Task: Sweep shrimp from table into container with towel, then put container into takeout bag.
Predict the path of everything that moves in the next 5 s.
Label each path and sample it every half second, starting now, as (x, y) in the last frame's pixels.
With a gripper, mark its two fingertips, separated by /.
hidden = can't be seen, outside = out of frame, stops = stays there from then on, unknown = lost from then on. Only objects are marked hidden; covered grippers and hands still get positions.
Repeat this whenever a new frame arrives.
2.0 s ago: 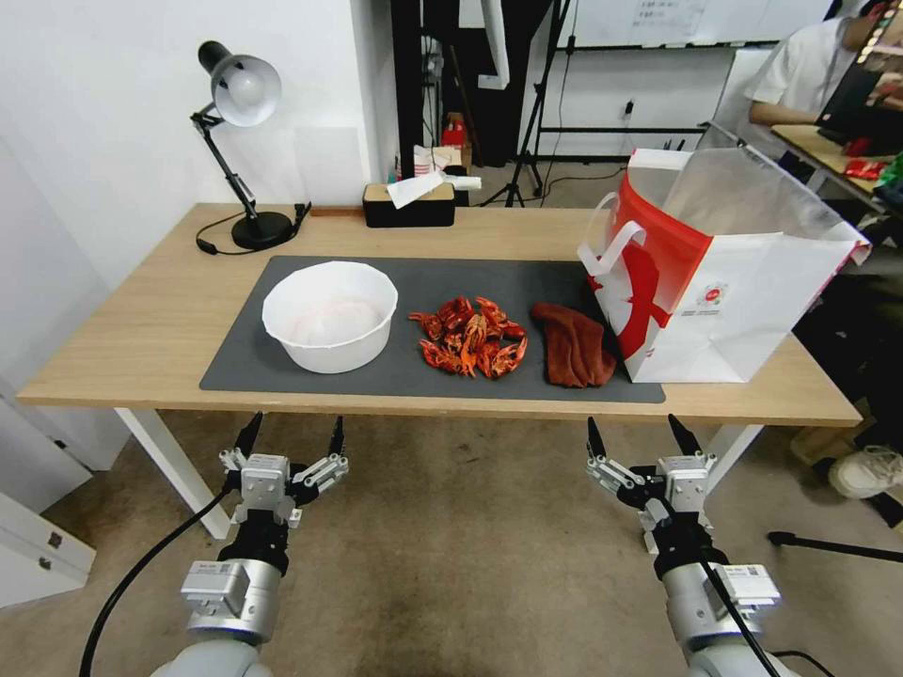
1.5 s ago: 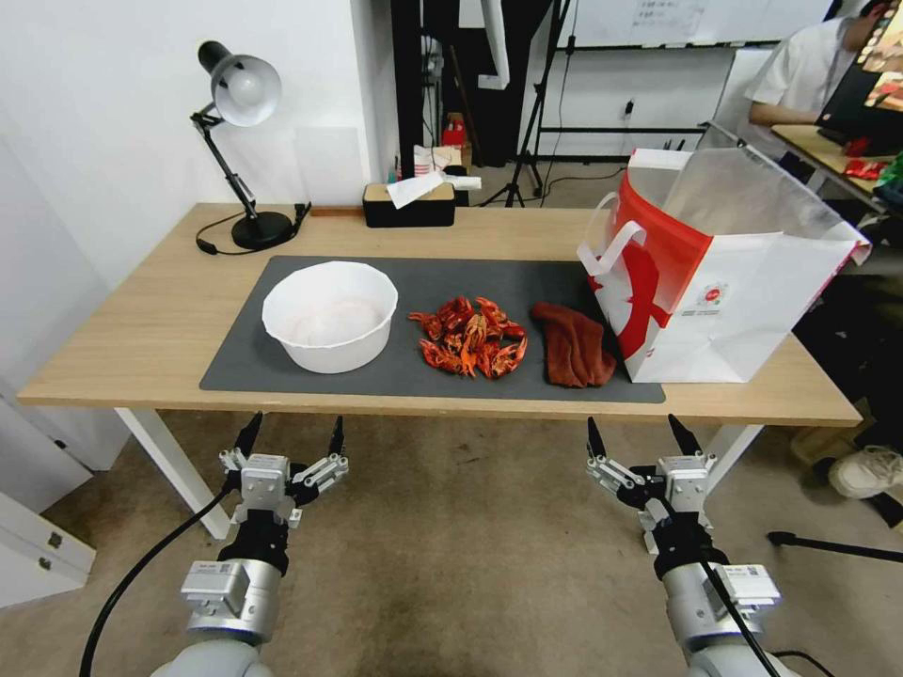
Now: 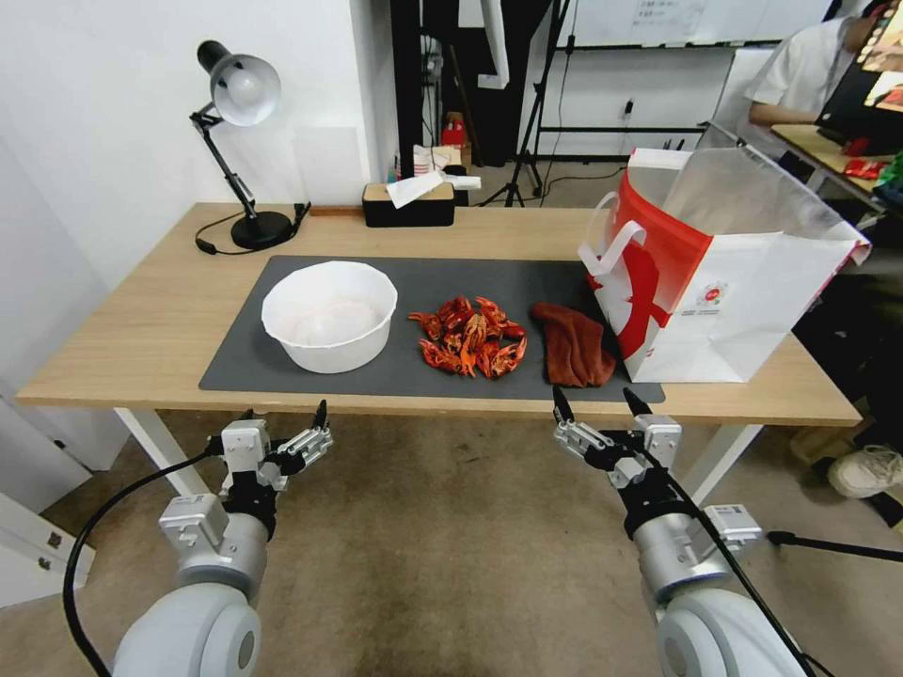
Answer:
white plastic bowl: (330, 316) (330, 316) (330, 316) (330, 316) (332, 313) (334, 310) (336, 306) (333, 302) (319, 334) (363, 442) (387, 506)
robot's left gripper: (252, 413)/(322, 405) (238, 289)/(306, 306) (314, 263)/(320, 331) (327, 320)/(301, 379) (335, 319)/(309, 372) (332, 324)/(315, 356) (321, 346)/(320, 348) (307, 333)/(307, 334) (275, 389)/(275, 389) (303, 498)/(303, 498) (329, 546)/(329, 546)
robot's right gripper: (624, 393)/(557, 391) (622, 396)/(556, 394) (632, 400)/(565, 396) (640, 403)/(573, 397) (643, 407)/(576, 399) stops

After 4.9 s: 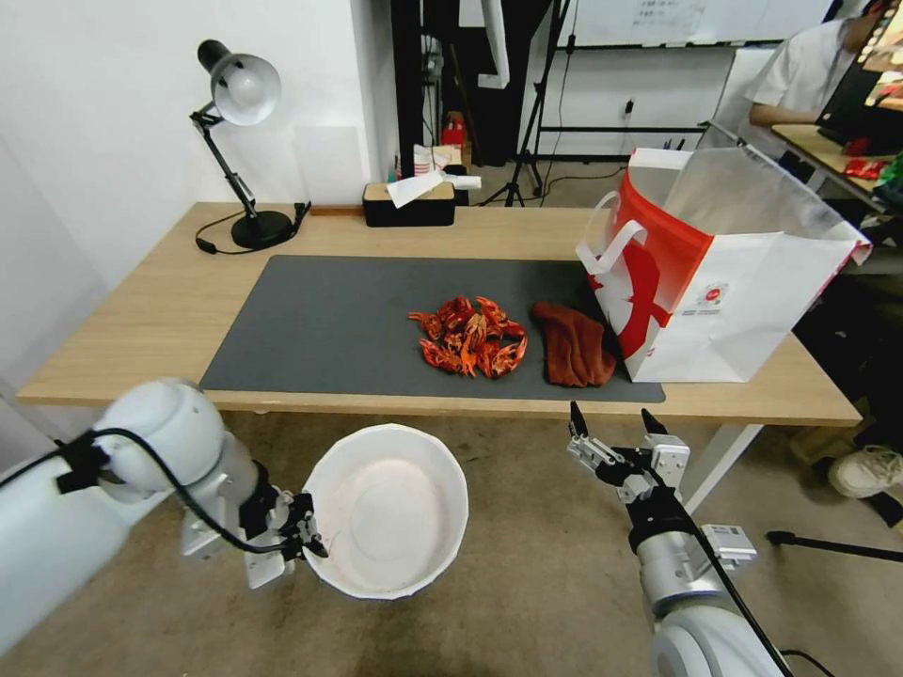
white plastic bowl: (384, 511) (399, 486) (410, 470) (415, 468) (417, 473) (415, 474) (415, 474) (421, 474) (431, 474) (439, 469) (441, 461)
dark red towel: (573, 344) (573, 344) (573, 344) (573, 344) (573, 344) (572, 343) (575, 336) (563, 313) (540, 283) (519, 263) (515, 273)
robot's left gripper: (323, 552)/(322, 552) (346, 515)/(346, 516) (361, 513)/(361, 513) (368, 508)/(368, 508) (367, 511)/(367, 511) (364, 513)/(364, 513) (366, 514)/(365, 514) (364, 512)/(364, 512) (375, 512)/(375, 512) (389, 502)/(389, 502) (391, 494)/(391, 494)
robot's right gripper: (644, 411)/(575, 404) (641, 403)/(571, 398) (596, 354)/(532, 357) (598, 311)/(538, 313) (607, 320)/(547, 320) (599, 338)/(553, 336) (586, 335)/(572, 335) (551, 285)/(547, 286) (534, 250)/(531, 252) (525, 265)/(522, 268) (520, 273)/(517, 275)

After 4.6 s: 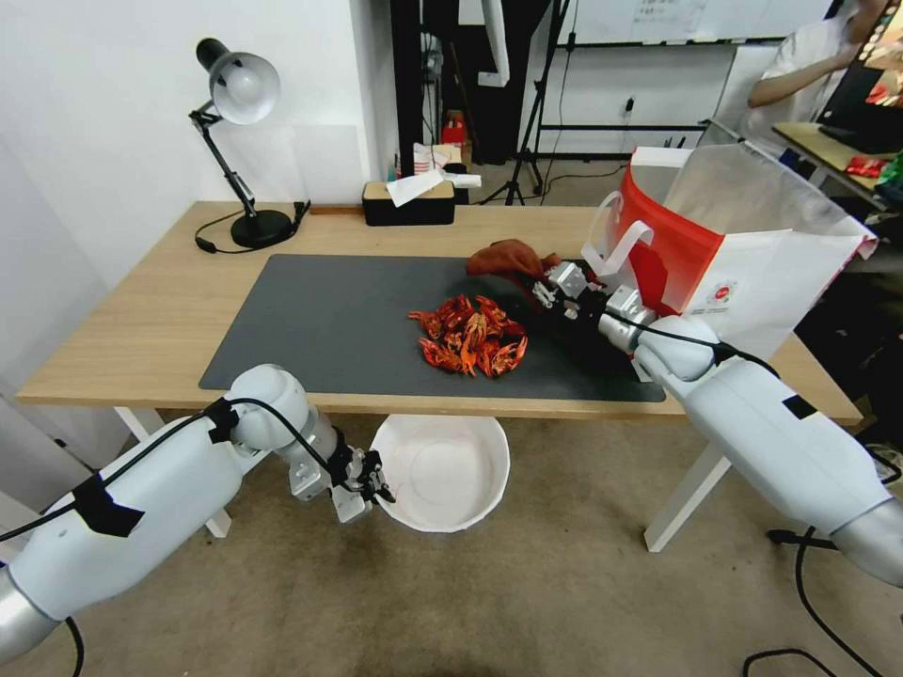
white plastic bowl: (439, 464) (442, 460) (442, 458) (443, 459) (452, 450) (463, 445) (470, 449) stops
pile of red shrimp: (470, 337) (470, 337) (470, 337) (469, 339) (468, 341) (465, 347) (461, 357) (451, 367) (447, 377) (444, 390) (444, 400)
dark red towel: (515, 268) (515, 274) (508, 288) (504, 301) (505, 309) (506, 319) (504, 334) (502, 353) (506, 368) (509, 384) (512, 398)
robot's left gripper: (389, 499)/(389, 499) (391, 494)/(391, 494) (392, 491)/(392, 491) (392, 489)/(392, 489) (399, 483)/(399, 483) (417, 485)/(417, 485) stops
robot's right gripper: (521, 270)/(518, 272) (521, 275)/(519, 277) (513, 288)/(511, 290) (511, 307)/(509, 310) (510, 318)/(509, 321) (513, 326)/(511, 329) (510, 346)/(508, 349) (507, 365)/(505, 368) (510, 382)/(508, 386) (510, 397)/(508, 400) (520, 411)/(518, 414)

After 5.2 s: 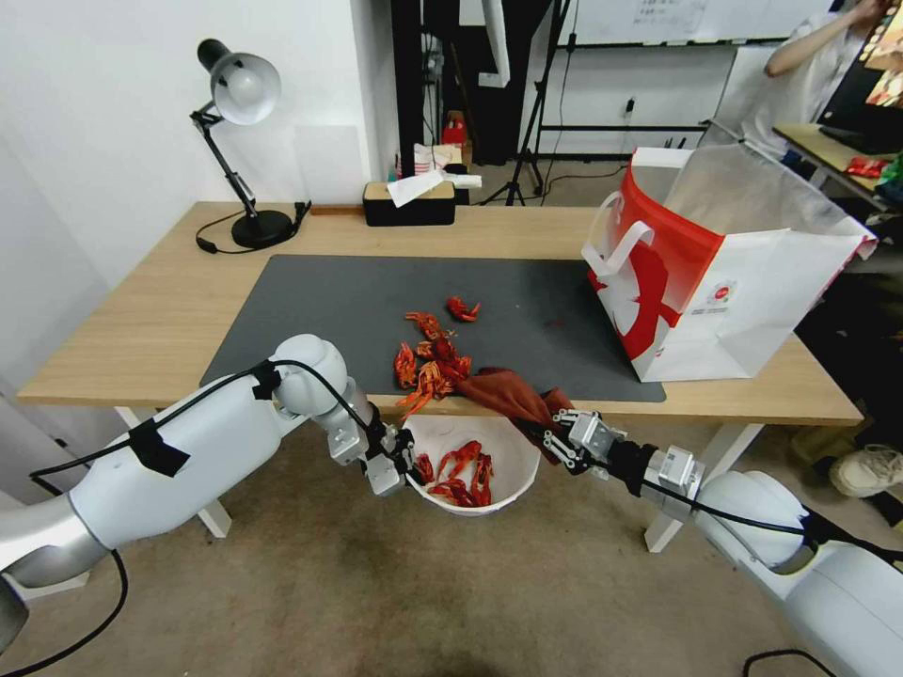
white plastic bowl: (470, 449) (462, 449) (451, 451) (438, 452) (427, 449) (422, 446) stops
pile of red shrimp: (443, 403) (441, 403) (436, 403) (430, 403) (427, 402) (425, 402) (423, 403) (421, 403) (419, 411) (417, 423) (413, 441)
dark red towel: (514, 403) (508, 410) (510, 363) (511, 286) (476, 272) (458, 283) (444, 301) (430, 318) (420, 332) (415, 341) (417, 353)
robot's left gripper: (418, 482)/(418, 482) (414, 484)/(413, 484) (401, 489)/(400, 489) (385, 487)/(384, 487) (378, 486)/(377, 486) (375, 483)/(374, 483) (373, 480)/(372, 480) stops
robot's right gripper: (522, 413)/(520, 417) (519, 422)/(517, 426) (514, 378)/(512, 382) (517, 268)/(515, 271) (474, 268)/(472, 270) (471, 283)/(469, 285) (451, 308)/(450, 311) (439, 328)/(437, 331) (431, 342)/(430, 345) (426, 347)/(424, 350) (429, 363)/(428, 366)

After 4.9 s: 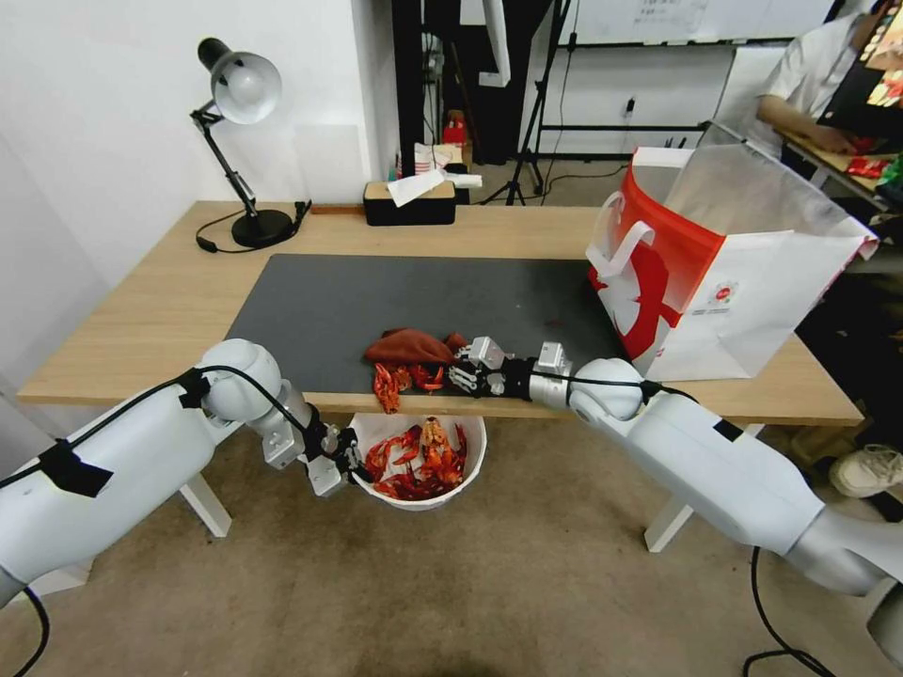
white plastic bowl: (418, 444) (413, 442) (412, 441) (412, 446) (412, 447) (411, 450) (410, 452) (408, 455) (406, 458) (406, 462) (406, 467)
pile of red shrimp: (413, 440) (413, 446) (412, 457) (412, 460) (412, 460) (410, 462) (408, 465) (406, 467) (405, 469) (405, 474) (405, 480)
dark red towel: (416, 350) (421, 367) (413, 398) (411, 422) (411, 367) (440, 342) (469, 329) (499, 332) (518, 334) stops
robot's left gripper: (367, 480)/(367, 480) (364, 478)/(363, 478) (364, 476)/(364, 477) (366, 480)/(365, 481) (364, 483)/(364, 483) (361, 485)/(361, 485) (360, 491)/(360, 491) (356, 493)/(356, 493) (356, 494)/(356, 495) (357, 499)/(356, 499) (356, 504)/(356, 504)
robot's right gripper: (428, 360)/(427, 363) (436, 376)/(434, 380) (426, 406)/(425, 410) (424, 428)/(423, 431) (422, 369)/(420, 371) (428, 386)/(426, 389) (506, 309)/(503, 309) (535, 308)/(503, 307) (554, 314)/(498, 312) (594, 303)/(531, 307) (665, 421)/(591, 418)

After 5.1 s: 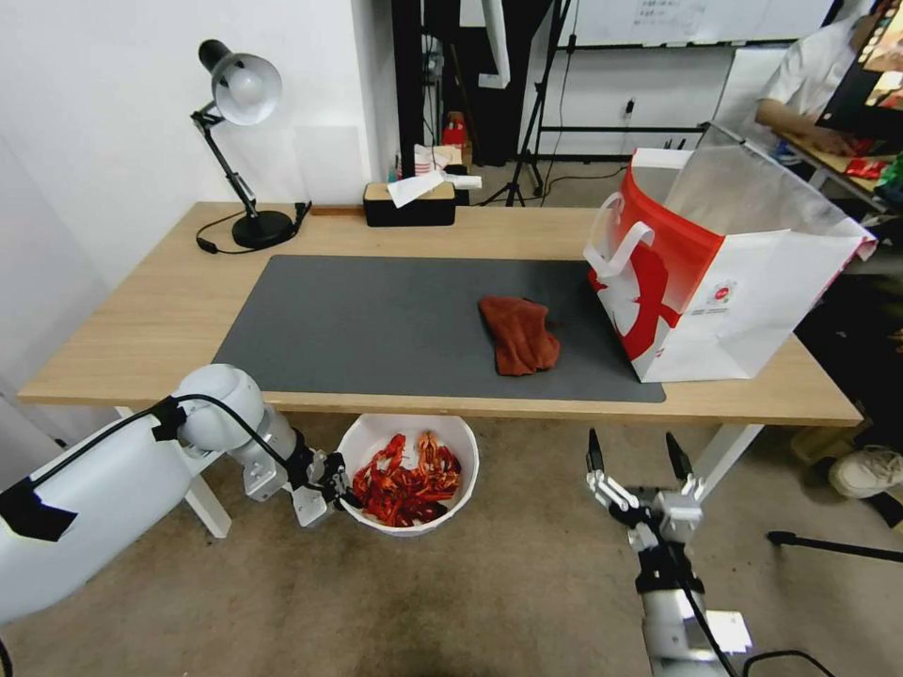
white plastic bowl: (406, 468) (405, 474) (404, 496) (399, 482) (392, 422) (383, 331) (439, 246) (519, 148) (613, 93) (708, 107) (732, 148)
pile of red shrimp: (405, 481) (404, 487) (401, 511) (400, 497) (395, 437) (387, 346) (441, 262) (522, 164) (609, 113) (698, 127) (718, 166)
robot's left gripper: (356, 505)/(355, 505) (354, 511)/(353, 512) (347, 540)/(347, 540) (339, 530)/(339, 530) (322, 445)/(322, 445) (317, 377)/(317, 378) (387, 309)/(387, 310) (488, 206)/(488, 206) (597, 150)/(597, 151) (671, 174)/(671, 174) (676, 216)/(674, 219)
robot's right gripper: (668, 436)/(594, 433) (653, 462)/(582, 459) (654, 463)/(584, 459) (645, 467)/(577, 465) (644, 467)/(576, 464) (626, 457)/(561, 459) (630, 465)/(564, 464) (630, 469)/(563, 468) (627, 474)/(561, 472) stops

